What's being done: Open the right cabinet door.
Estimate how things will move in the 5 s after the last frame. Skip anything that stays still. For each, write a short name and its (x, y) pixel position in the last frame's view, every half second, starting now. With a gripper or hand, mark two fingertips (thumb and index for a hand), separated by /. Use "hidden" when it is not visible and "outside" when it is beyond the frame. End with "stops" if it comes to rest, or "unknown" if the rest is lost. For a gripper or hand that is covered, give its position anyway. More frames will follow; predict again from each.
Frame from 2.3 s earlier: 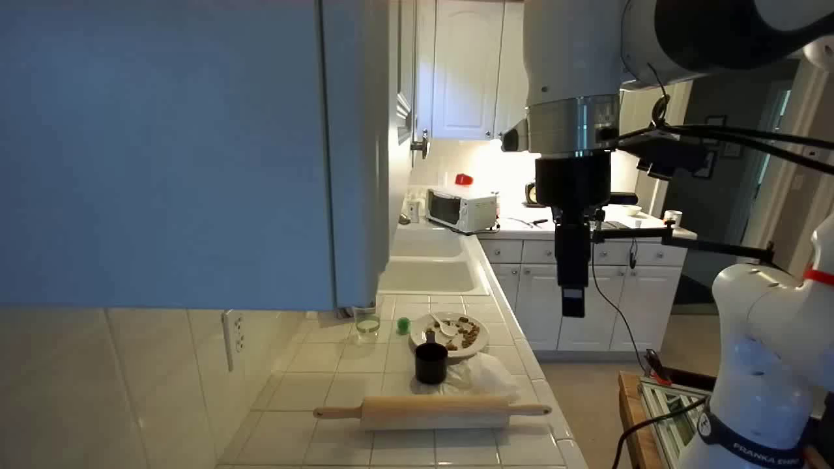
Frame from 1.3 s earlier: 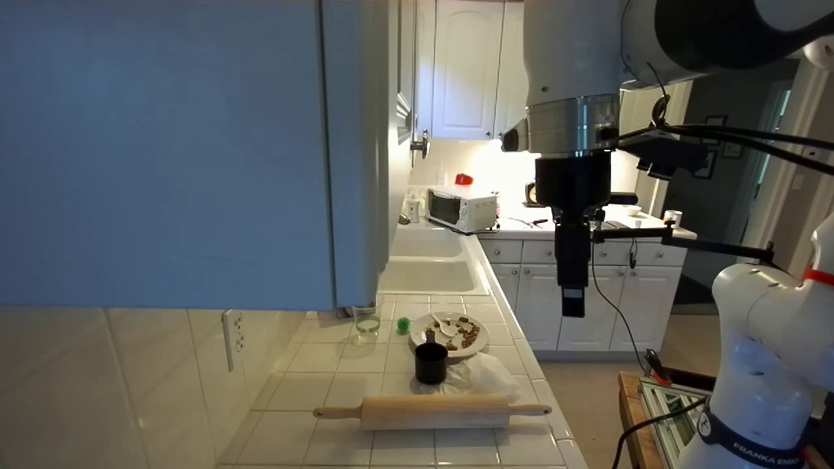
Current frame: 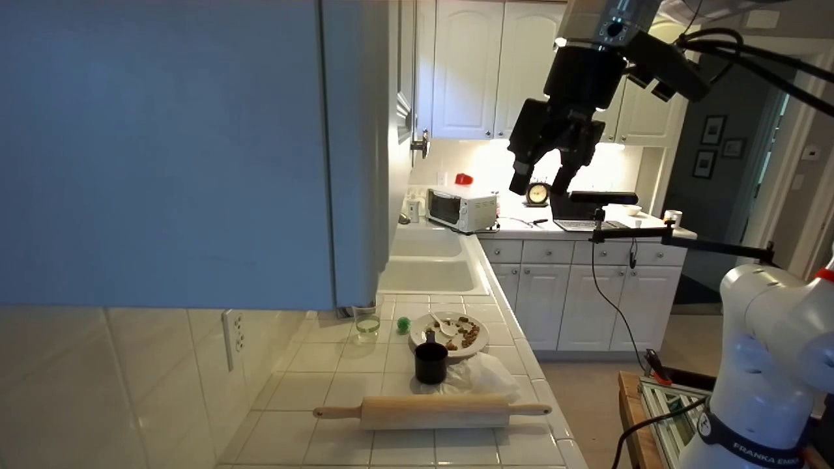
gripper: (554, 193)/(516, 192) (539, 159)/(511, 160) (522, 133)/(513, 139) (486, 120)/(487, 127) (481, 120)/(481, 127) (465, 115)/(464, 120) (452, 130)/(452, 132) (445, 138)/(443, 141) (438, 142)/(436, 144) (432, 138)/(430, 140) (421, 142)/(421, 145)

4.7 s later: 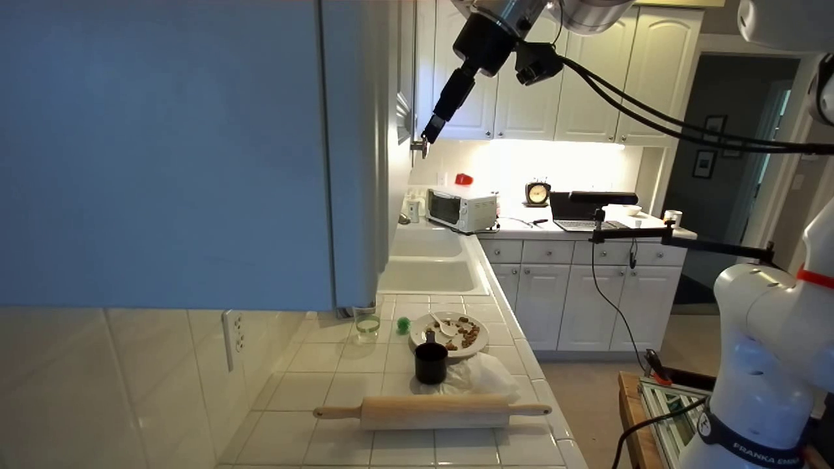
white cabinet door: (413, 78) (413, 78) (413, 78) (415, 79) (417, 80) (420, 81) (429, 81) (434, 81) (444, 81) (459, 81) (470, 81)
gripper: (429, 138)/(427, 141) (420, 143)/(420, 146) (420, 145)/(420, 146) (421, 145)/(422, 147) (427, 144)/(430, 148) (430, 144)/(433, 148) (448, 143)/(452, 149) (449, 143)/(455, 149) (469, 143)/(475, 150) (493, 143)/(501, 151) (511, 143)/(519, 151)

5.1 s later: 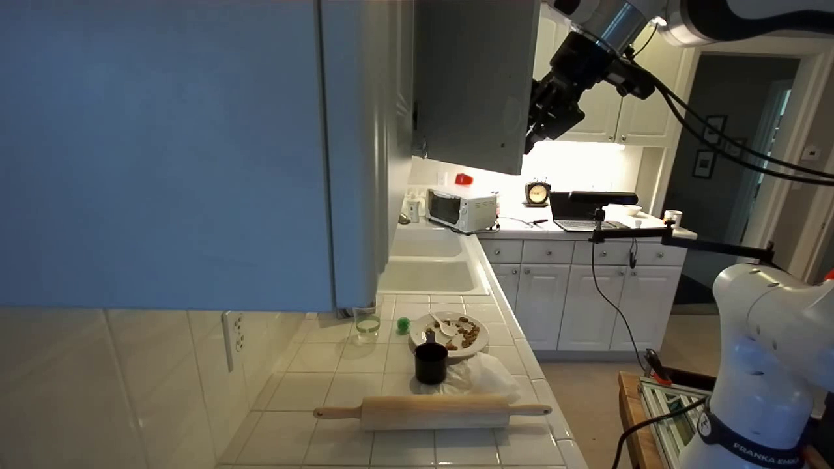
white cabinet door: (472, 81) (480, 81) (487, 81) (492, 80) stops
human hand: outside outside (829, 237)/(812, 234) (817, 232)/(799, 228) (806, 225)/(786, 220) (800, 213)/(782, 209) (804, 208)/(787, 206) (824, 224)/(809, 219) (832, 230)/(823, 227) stops
gripper: (513, 143)/(521, 152) (524, 143)/(533, 152) (535, 142)/(545, 152) (543, 142)/(554, 152) (550, 145)/(559, 155) (555, 151)/(564, 161) (580, 161)/(590, 170) (583, 165)/(595, 174) (565, 158)/(576, 168) (558, 137)/(577, 162) (569, 121)/(575, 149)

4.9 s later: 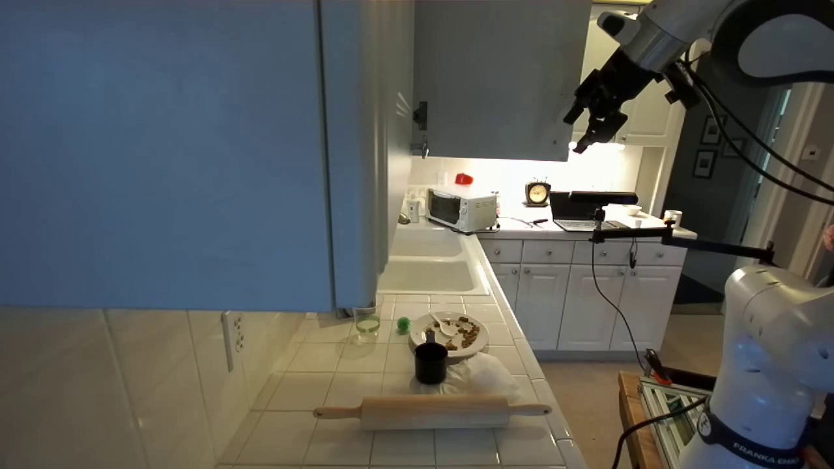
human hand: (833, 232)/(826, 232) (828, 222)/(815, 226) (822, 216)/(807, 220) (819, 212)/(802, 217) (812, 202)/(796, 205) (798, 202)/(781, 204) (784, 202)/(766, 203) (771, 202)/(751, 202) (757, 200)/(738, 200) (744, 198)/(724, 198) outside
gripper: (567, 122)/(575, 150) (579, 117)/(571, 144) (585, 103)/(569, 129) (587, 93)/(567, 119) (592, 82)/(568, 108) (600, 81)/(575, 105) (603, 80)/(577, 102) (598, 80)/(570, 101) (596, 84)/(567, 102) (599, 91)/(570, 108) (592, 96)/(566, 113)

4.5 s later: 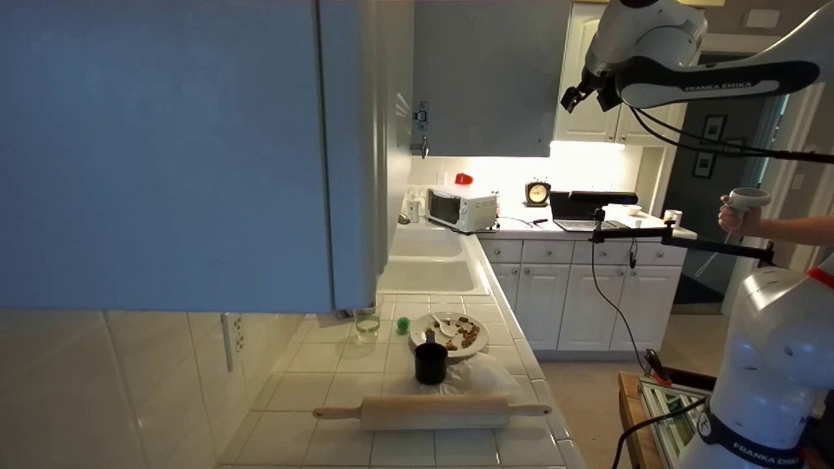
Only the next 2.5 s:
gripper: (599, 91)/(570, 108) (593, 96)/(567, 113) (594, 79)/(574, 101) (550, 65)/(534, 77) (537, 48)/(532, 42) (537, 47)/(533, 40)

